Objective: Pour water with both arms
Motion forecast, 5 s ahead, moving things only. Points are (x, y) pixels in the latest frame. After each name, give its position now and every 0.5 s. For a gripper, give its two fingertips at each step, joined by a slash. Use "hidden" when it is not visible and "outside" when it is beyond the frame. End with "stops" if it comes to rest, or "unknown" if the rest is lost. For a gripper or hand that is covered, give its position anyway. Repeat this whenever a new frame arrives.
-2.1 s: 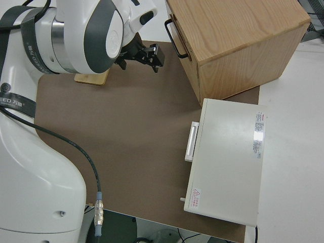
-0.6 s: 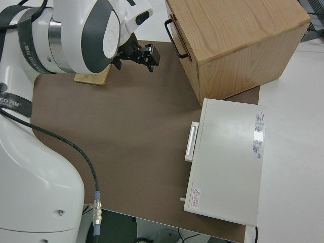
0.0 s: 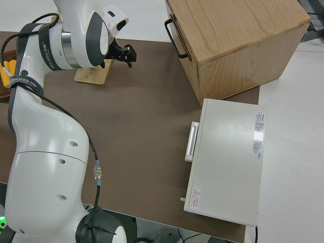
right gripper: (130, 67)/(103, 68) (121, 63)/(97, 64) (112, 58)/(90, 61) (106, 55)/(86, 57) (103, 51)/(84, 54) (100, 48)/(82, 51) (98, 46)/(83, 49) (96, 45)/(85, 47) (94, 45)/(88, 46) (101, 44)/(96, 45) (108, 50)/(103, 51)

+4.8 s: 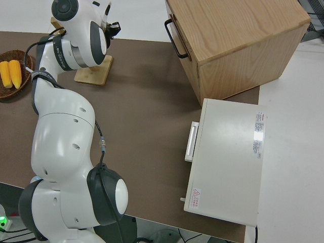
pink mug: hidden hidden (118, 82) (95, 90) (69, 98) (45, 107) (39, 110) (33, 113) stops
right gripper: (105, 44)/(100, 45) (113, 61)/(108, 61) (120, 78)/(115, 78) (98, 89)/(93, 89) (71, 100)/(66, 99) (46, 110)/(41, 108) (39, 114)/(35, 112) (33, 118)/(29, 116) (35, 120)/(27, 116) (48, 111)/(35, 105) (63, 100)/(45, 93)

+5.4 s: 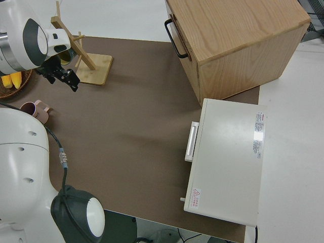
right gripper: (75, 91)/(52, 83) (107, 84)/(82, 79) (139, 76)/(111, 75) (148, 75)/(120, 75) (158, 74)/(128, 75) (159, 72)/(129, 74) (156, 71)/(126, 72) (153, 69)/(122, 70) stops
left gripper: outside outside (9, 124)/(12, 114) (12, 126)/(15, 117) (15, 128)/(18, 119) (16, 129)/(19, 119) (15, 128)/(18, 118) (15, 127)/(18, 117) (14, 128)/(17, 118) (12, 128)/(15, 118) (11, 129)/(14, 119)

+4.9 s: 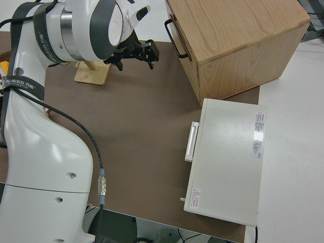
left gripper: (11, 129)/(14, 119) (10, 128)/(13, 118) (10, 127)/(13, 118) (10, 127)/(13, 117) (10, 127)/(13, 117) (10, 127)/(13, 117) (9, 127)/(12, 117) (6, 126)/(9, 116) (5, 126)/(8, 116) outside outside

